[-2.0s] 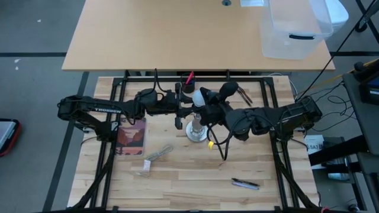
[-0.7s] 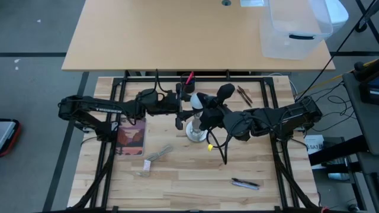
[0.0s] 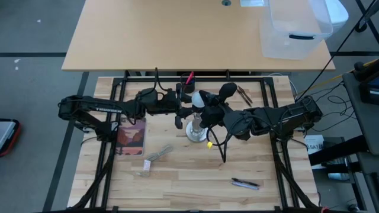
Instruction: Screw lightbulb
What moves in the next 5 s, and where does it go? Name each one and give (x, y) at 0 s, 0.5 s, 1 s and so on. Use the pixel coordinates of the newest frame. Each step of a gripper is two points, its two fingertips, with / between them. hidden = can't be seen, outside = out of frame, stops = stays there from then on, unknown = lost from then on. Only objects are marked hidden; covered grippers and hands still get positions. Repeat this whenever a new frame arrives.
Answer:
robot's left gripper: (202, 104)/(202, 111) (202, 105)/(202, 112) (202, 104)/(202, 113) (201, 103)/(201, 114) (198, 103)/(198, 113) (197, 100)/(197, 112) (193, 99)/(193, 111) (184, 99)/(184, 111) (184, 103)/(183, 112) (183, 109)/(183, 109) (184, 109)/(184, 109)
robot's right gripper: (199, 93)/(199, 93) (199, 93)/(199, 93) (198, 94)/(198, 94) (200, 93)/(200, 93) (201, 92)/(201, 92) (205, 89)/(205, 89) (209, 92)/(210, 91) (220, 109)/(226, 99) (215, 105)/(218, 100) (212, 98)/(212, 97) (211, 92)/(211, 92)

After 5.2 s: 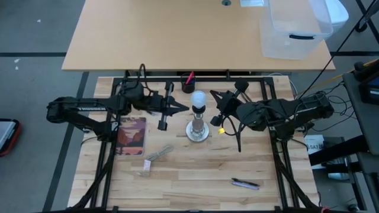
robot's left gripper: (188, 109)/(188, 109) (189, 106)/(189, 106) (191, 106)/(191, 106) (191, 105)/(191, 105) (191, 104)/(191, 104) (191, 101)/(191, 101) (191, 98)/(191, 98) (190, 96)/(190, 96) (184, 106)/(184, 106) (190, 110)/(190, 110) (190, 103)/(190, 103)
robot's right gripper: (211, 91)/(211, 91) (208, 90)/(208, 90) (207, 91)/(207, 91) (205, 93)/(205, 93) (207, 96)/(207, 96) (208, 99)/(208, 99) (207, 101)/(207, 101) (207, 107)/(207, 107) (210, 96)/(210, 96) (206, 91)/(206, 91) (206, 93)/(206, 93)

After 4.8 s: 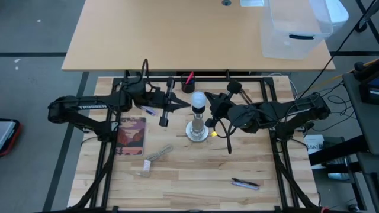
robot's left gripper: (190, 105)/(190, 105) (190, 103)/(190, 103) (190, 100)/(190, 100) (193, 98)/(193, 98) (191, 97)/(191, 97) (181, 101)/(181, 101) (188, 112)/(188, 112) (188, 107)/(188, 107) (190, 105)/(190, 105) (190, 102)/(190, 102) (190, 100)/(190, 100)

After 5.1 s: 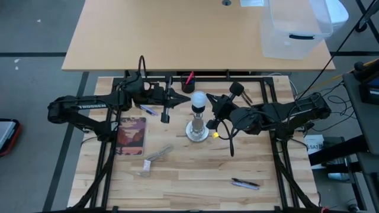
robot's left gripper: (191, 99)/(191, 99) (191, 99)/(191, 99) (191, 96)/(191, 96) (193, 93)/(193, 93) (187, 98)/(187, 98) (186, 106)/(186, 106) (189, 105)/(189, 105) (191, 103)/(191, 103) (191, 101)/(191, 101) (191, 100)/(191, 100) (191, 95)/(191, 95)

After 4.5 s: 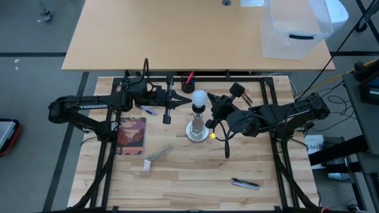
robot's left gripper: (191, 100)/(191, 100) (191, 95)/(191, 95) (193, 93)/(193, 93) (186, 105)/(186, 105) (191, 103)/(191, 103) (191, 102)/(191, 102) (194, 100)/(194, 100) (194, 97)/(194, 97) (190, 92)/(190, 92) (184, 101)/(184, 101) (190, 105)/(190, 105)
robot's right gripper: (207, 95)/(207, 95) (205, 100)/(205, 100) (206, 103)/(206, 103) (209, 99)/(209, 99) (206, 91)/(206, 91) (205, 93)/(205, 93) (206, 97)/(206, 97) (206, 100)/(206, 100) (209, 99)/(209, 99) (208, 91)/(208, 91) (206, 90)/(206, 90)

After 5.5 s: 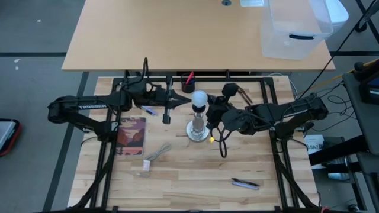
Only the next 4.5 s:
robot's left gripper: (191, 100)/(191, 100) (192, 99)/(192, 99) (196, 94)/(196, 94) (188, 91)/(188, 91) (188, 107)/(188, 107) (193, 105)/(193, 105) (193, 101)/(193, 101) (194, 97)/(194, 97) (194, 93)/(194, 93) (188, 93)/(188, 93)
robot's right gripper: (205, 95)/(205, 95) (207, 97)/(207, 97) (205, 99)/(205, 99) (210, 97)/(210, 97) (208, 91)/(208, 91) (206, 93)/(206, 93) (207, 95)/(207, 95) (207, 97)/(207, 97) (206, 102)/(206, 102) (209, 100)/(209, 100)

